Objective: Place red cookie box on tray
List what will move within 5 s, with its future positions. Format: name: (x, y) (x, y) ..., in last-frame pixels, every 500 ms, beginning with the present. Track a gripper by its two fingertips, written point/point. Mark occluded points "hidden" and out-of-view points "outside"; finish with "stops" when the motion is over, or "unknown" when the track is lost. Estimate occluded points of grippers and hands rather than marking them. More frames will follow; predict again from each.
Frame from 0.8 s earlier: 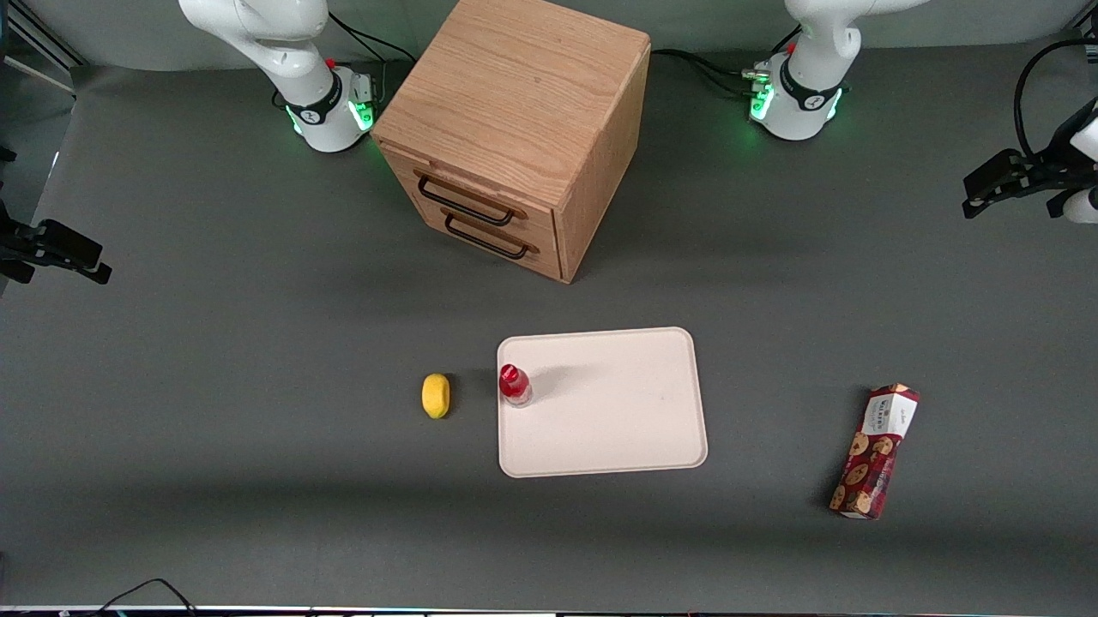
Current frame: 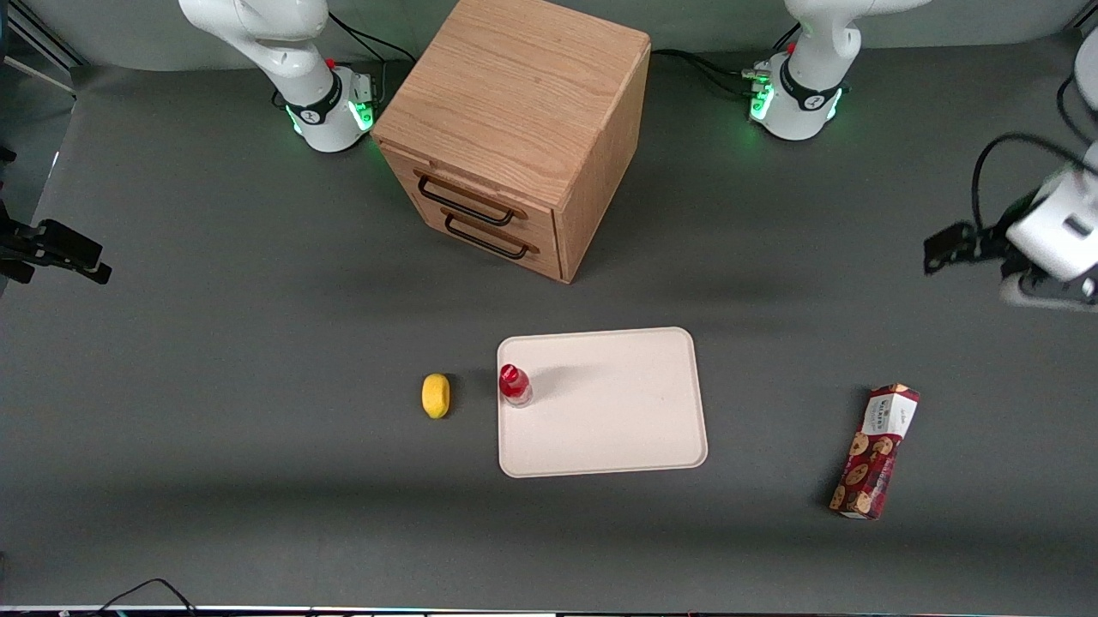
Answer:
red cookie box: (875, 451) (875, 451) (875, 451) (875, 451) (874, 449) (848, 434) (763, 413) (685, 403) (676, 396) stops
gripper: (927, 270)/(998, 275) (885, 397)/(949, 408) (848, 444)/(901, 461) (853, 450)/(895, 465) (862, 457)/(866, 459) (865, 442)/(868, 443) (755, 421)/(759, 421) (680, 413)/(684, 412) (672, 405)/(678, 404) (664, 415)/(707, 407) (778, 379)/(837, 369)

